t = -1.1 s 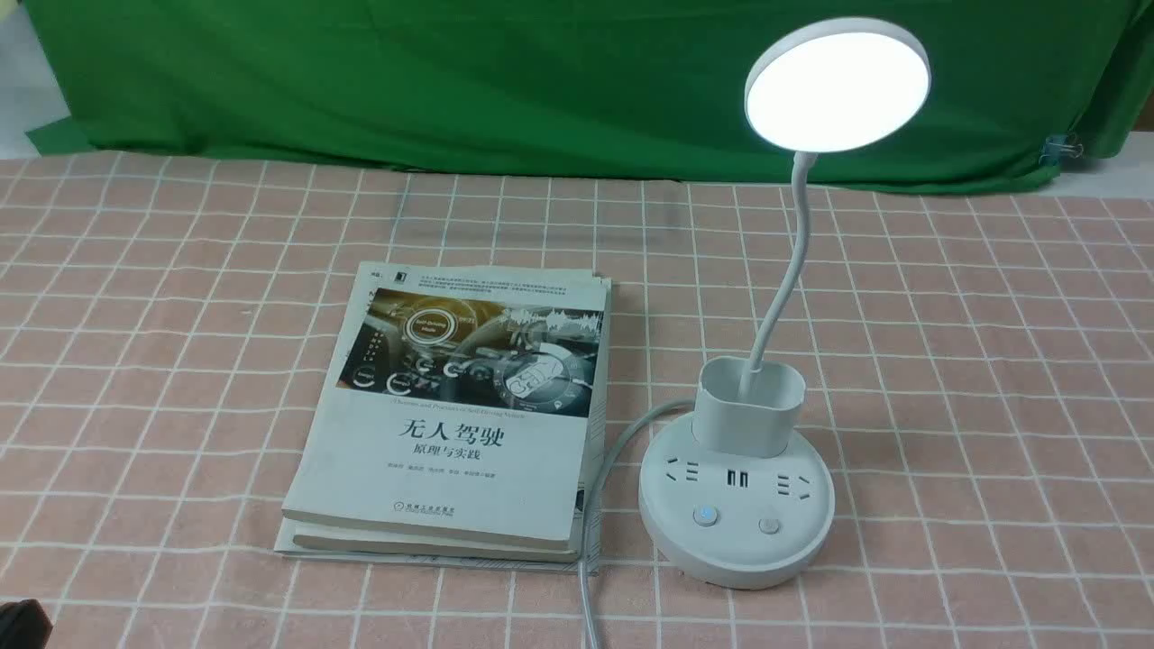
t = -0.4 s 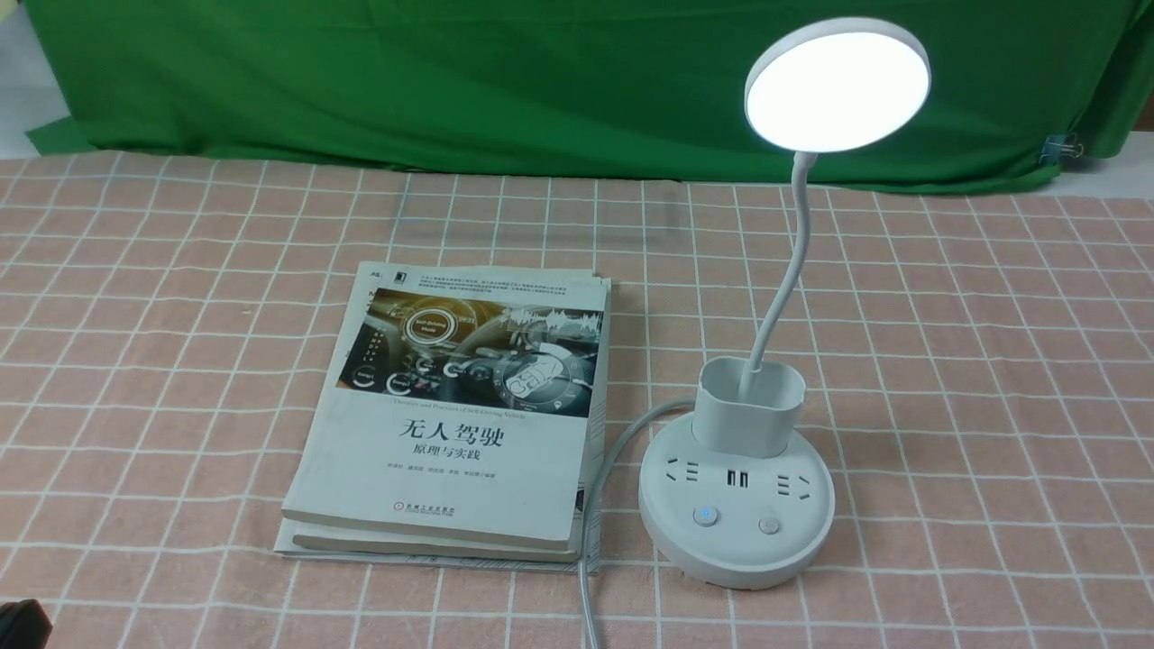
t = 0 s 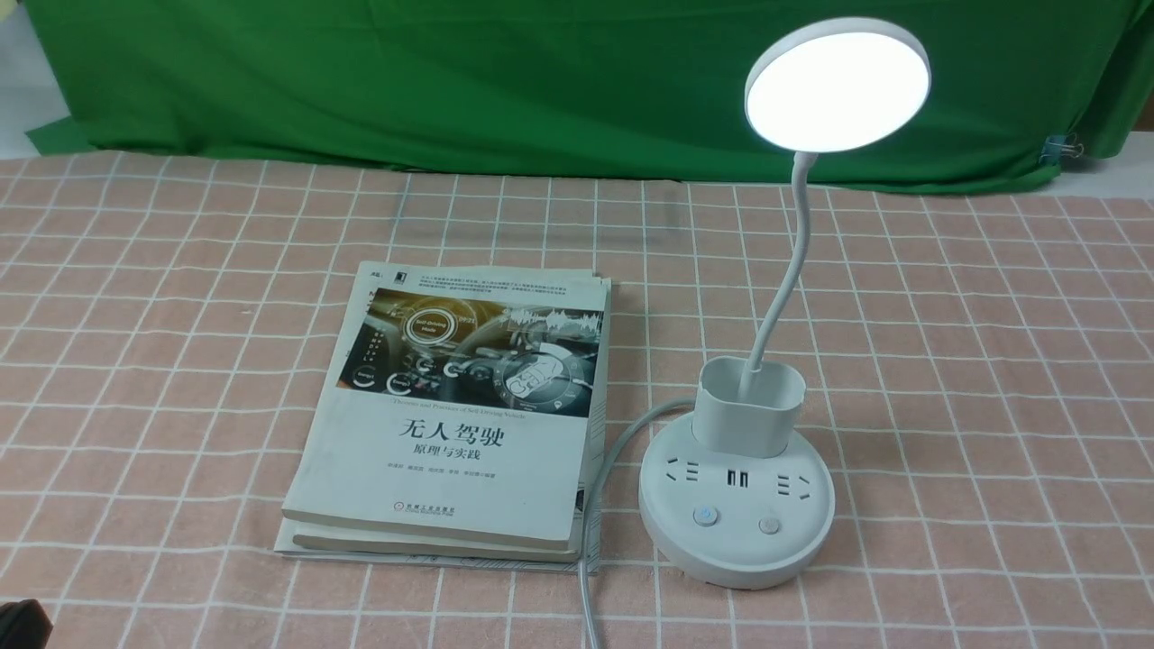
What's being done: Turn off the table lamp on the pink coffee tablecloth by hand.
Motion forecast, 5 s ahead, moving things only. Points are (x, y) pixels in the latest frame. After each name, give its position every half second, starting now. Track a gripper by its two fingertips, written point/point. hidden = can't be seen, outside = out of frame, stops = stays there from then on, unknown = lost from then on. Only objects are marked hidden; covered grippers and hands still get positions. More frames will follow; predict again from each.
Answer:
robot's right gripper: outside outside outside (1122, 500)/(1130, 499) (815, 507)/(821, 505) (738, 468)/(745, 466) (736, 467)/(744, 464) (734, 478)/(742, 475) (770, 453)/(779, 450) (890, 438)/(903, 433) (1040, 418)/(1046, 417)

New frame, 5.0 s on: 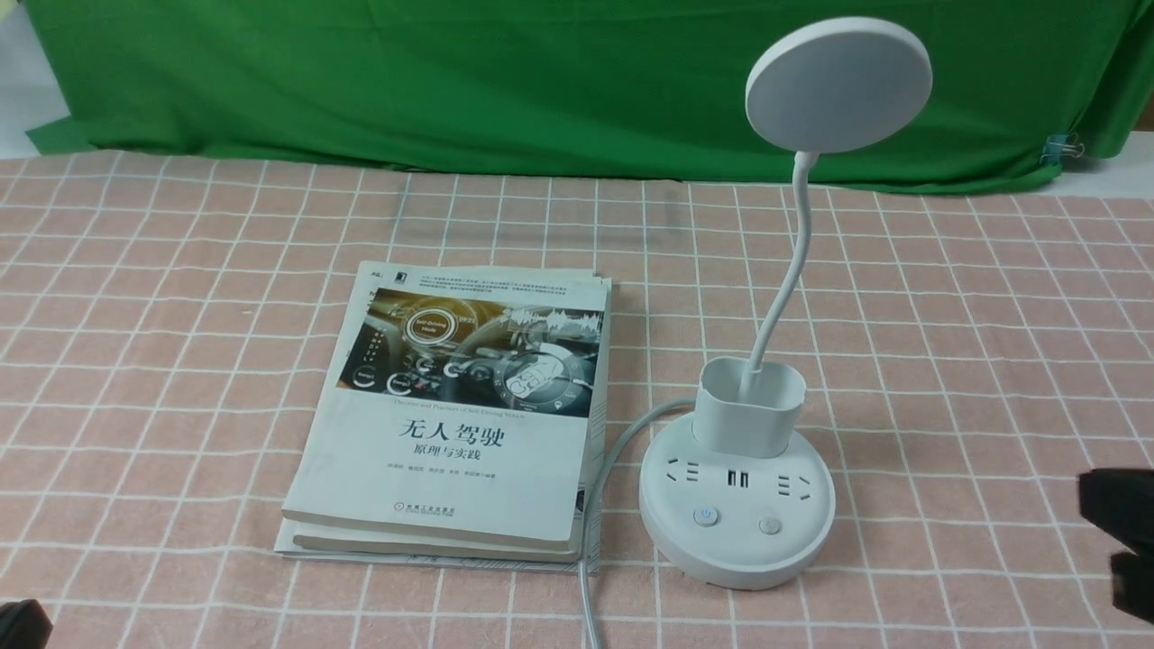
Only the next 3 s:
robot's right gripper: (1062, 432)/(1068, 431) outside outside outside outside outside outside

